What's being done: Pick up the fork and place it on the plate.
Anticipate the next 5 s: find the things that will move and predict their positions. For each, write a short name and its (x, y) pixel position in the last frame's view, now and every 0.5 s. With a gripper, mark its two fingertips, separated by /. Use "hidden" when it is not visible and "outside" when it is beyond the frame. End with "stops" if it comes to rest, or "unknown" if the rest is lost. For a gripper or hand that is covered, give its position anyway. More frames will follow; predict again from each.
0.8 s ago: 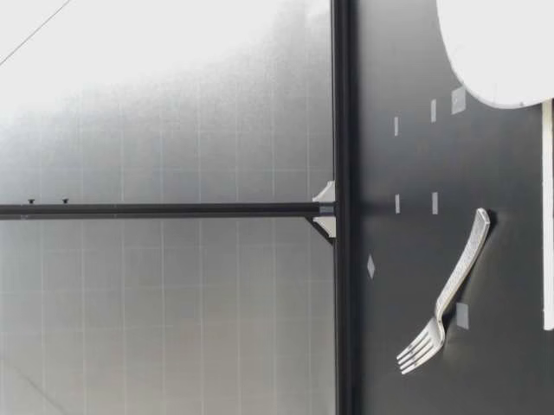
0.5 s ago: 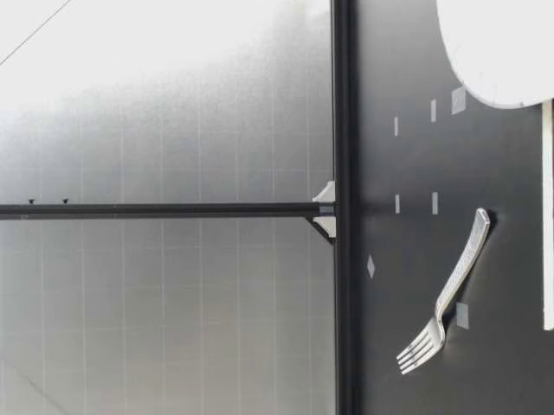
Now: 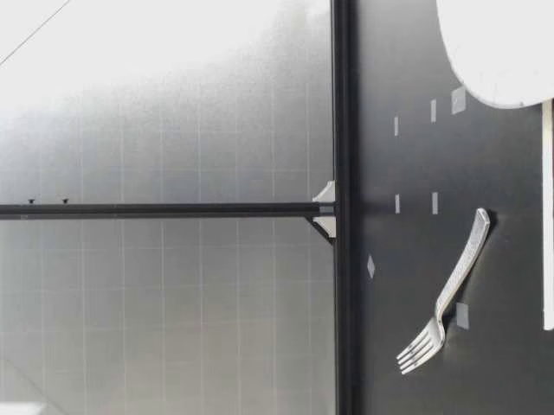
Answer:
silver fork: (445, 299) (445, 299) (445, 299) (445, 299) (445, 299) (445, 299) (388, 281) (274, 233) (185, 194) (145, 171) (129, 157)
right gripper: outside (385, 392)/(352, 355) (422, 331)/(379, 302) (432, 327)/(393, 302) (442, 324)/(408, 302) (455, 321)/(424, 303) (396, 292)/(377, 282) (287, 243)/(278, 239) (195, 199)/(196, 198) (142, 166)/(151, 167) (103, 144)/(117, 145)

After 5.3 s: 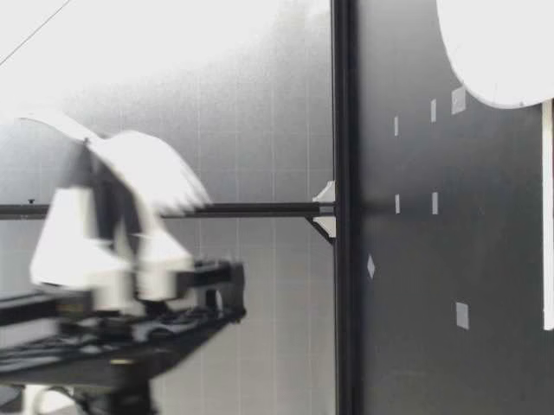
silver fork: (124, 156) (150, 105) (163, 68) (168, 43) (172, 22) (197, 41) hidden hidden hidden hidden hidden
right gripper: (83, 141)/(96, 140) (117, 77)/(147, 77) (133, 50)/(166, 50) (141, 39)/(181, 39) (147, 33)/(195, 32) (124, 17)/(230, 31) (113, 136)/(181, 155) (62, 152)/(137, 162) (12, 146)/(101, 148) (3, 148)/(95, 146) (0, 147)/(82, 144)
left gripper: outside outside (121, 21)/(182, 21) (132, 16)/(179, 15) (145, 10)/(175, 8) (172, 17)/(203, 15) outside outside outside outside outside

